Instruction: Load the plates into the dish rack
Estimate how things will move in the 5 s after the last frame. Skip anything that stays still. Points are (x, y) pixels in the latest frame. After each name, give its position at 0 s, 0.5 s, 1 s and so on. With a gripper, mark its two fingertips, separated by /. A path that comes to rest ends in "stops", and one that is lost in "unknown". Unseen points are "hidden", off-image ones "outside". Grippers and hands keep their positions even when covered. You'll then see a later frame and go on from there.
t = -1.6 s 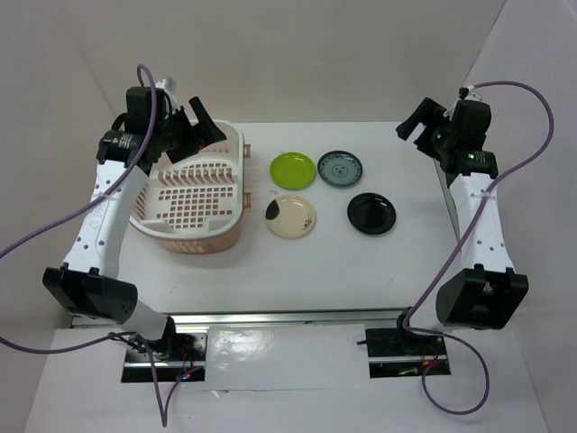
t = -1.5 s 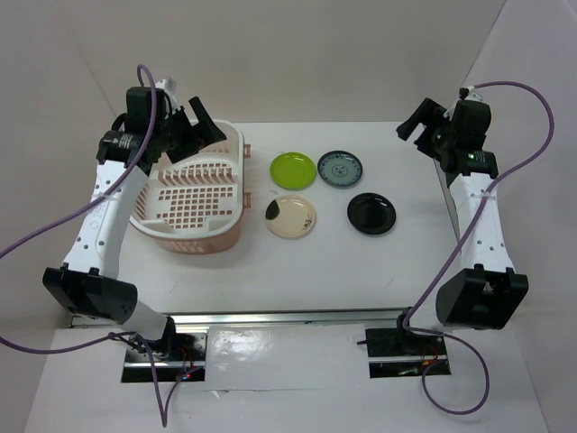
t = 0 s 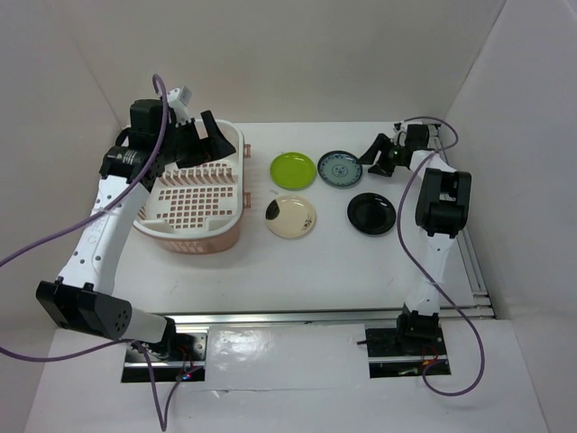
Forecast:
blue patterned plate: (340, 169) (339, 170) (342, 167) (333, 150) (277, 127) (246, 123) (214, 120) (183, 122) (164, 143) (160, 154) (165, 161)
robot's left gripper: (208, 156)/(235, 149) (208, 156)/(235, 149) (208, 155)/(235, 149) (219, 147)/(245, 142) (232, 120)/(257, 115) (242, 132)/(255, 129) (248, 128)/(249, 128) (159, 108)/(160, 107) (146, 142)/(148, 142) (145, 136)/(147, 136) (154, 148)/(155, 148)
robot's right gripper: (357, 163)/(368, 171) (353, 169)/(359, 173) (360, 175)/(360, 175) (367, 151)/(367, 151) (301, 131)/(301, 131) (293, 134)/(293, 134) (282, 135)/(291, 141) (293, 139)/(306, 145) (276, 160)/(290, 165) (275, 173)/(289, 178) (274, 174)/(288, 179)

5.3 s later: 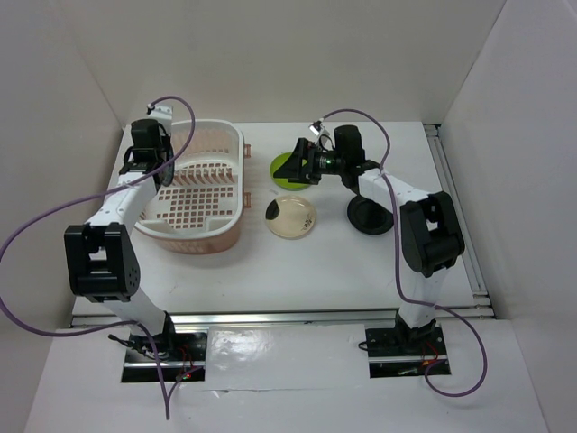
robot's left gripper: (154, 149)/(155, 149) (151, 151)/(153, 151) (152, 147)/(153, 147) (155, 147)/(157, 147) (153, 145)/(154, 146) (155, 150)/(157, 150) (157, 155)/(159, 155) (160, 157)/(161, 157) (147, 156)/(176, 159) (146, 155)/(175, 158) (133, 105)/(168, 103)
robot's right gripper: (274, 175)/(287, 179) (274, 175)/(287, 180) (273, 176)/(286, 182) (272, 177)/(285, 182) (272, 176)/(285, 181) (272, 175)/(285, 181) (272, 176)/(284, 182) (272, 176)/(284, 182) (272, 176)/(284, 182) (272, 176)/(285, 182) (298, 151)/(315, 157)

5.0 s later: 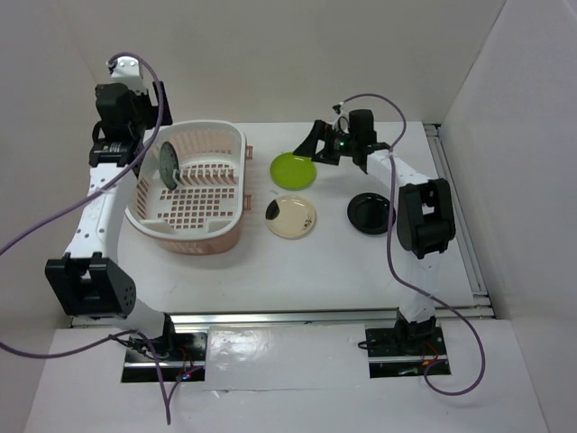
lime green plate: (293, 170) (293, 170) (293, 170) (293, 170) (294, 170) (297, 168) (304, 146) (274, 114) (263, 126) (248, 126) (203, 114)
robot's left gripper: (131, 105)/(165, 104) (175, 130)/(201, 125) (190, 131)/(212, 125) (180, 138)/(204, 129) (179, 139)/(203, 130) (179, 140)/(203, 130) (181, 130)/(206, 121) (223, 120)/(247, 118) (226, 121)/(244, 120) (236, 121)/(236, 121) (183, 105)/(183, 105)
robot's right gripper: (295, 153)/(312, 159) (310, 166)/(327, 174) (310, 171)/(322, 177) (308, 172)/(315, 176) (313, 174)/(314, 176) (314, 174)/(314, 174) (326, 153)/(326, 153) (295, 117)/(295, 117) (287, 126)/(287, 126) (278, 127)/(285, 131) (279, 132)/(293, 138)

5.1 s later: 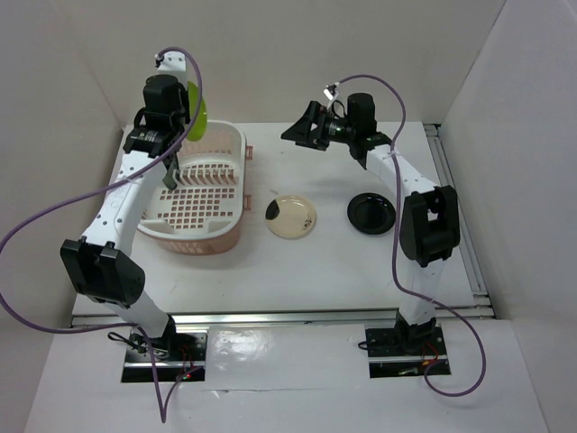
robot's left gripper: (175, 103)/(175, 103) (165, 121)/(165, 121) (169, 134)/(169, 134) (170, 142)/(170, 142) (170, 150)/(170, 150) (171, 158)/(171, 158) (173, 161)/(173, 161) (174, 162)/(175, 162) (173, 158)/(179, 159) stops

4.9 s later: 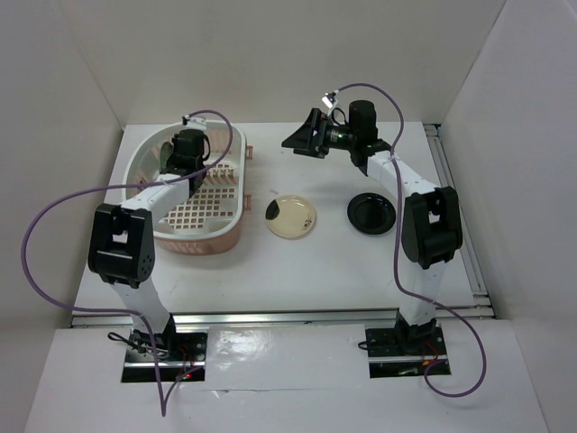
robot's left gripper: (175, 157)/(181, 158) (174, 157)/(183, 159) (174, 153)/(183, 154) (177, 155)/(181, 156) (177, 155)/(180, 155) (181, 150)/(184, 151) (184, 149)/(187, 150) (184, 148)/(186, 150) (179, 147)/(182, 148) stops
robot's right gripper: (282, 144)/(293, 151) (282, 144)/(293, 151) (282, 144)/(293, 151) (282, 144)/(292, 152) (281, 145)/(292, 153) (281, 144)/(291, 152) (281, 145)/(291, 154) (280, 148)/(289, 157) (278, 150)/(288, 159) stops

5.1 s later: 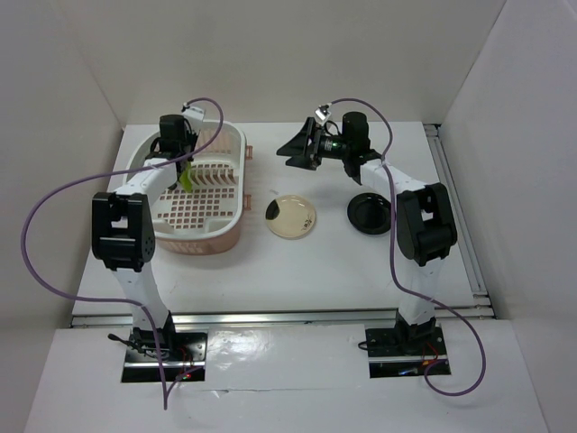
beige plate with dark patch: (290, 216) (290, 216) (290, 216) (290, 216) (290, 216) (290, 216) (290, 216) (290, 216) (290, 216) (289, 216) (298, 202)
robot's left gripper: (180, 145)/(188, 148) (174, 148)/(200, 157) (173, 146)/(199, 155) (171, 142)/(199, 150) (171, 111)/(203, 118) (220, 143)/(242, 148) (241, 184)/(257, 187) (257, 186)/(270, 187) (251, 181)/(267, 183) (247, 178)/(265, 181) (244, 173)/(265, 175)
robot's right gripper: (277, 152)/(285, 162) (277, 152)/(285, 162) (275, 154)/(284, 164) (273, 155)/(281, 165) (272, 145)/(286, 152) (318, 147)/(341, 154) (312, 193)/(338, 195) (300, 221)/(324, 223) (303, 214)/(320, 218) (307, 215)/(312, 216) (316, 209)/(316, 209)

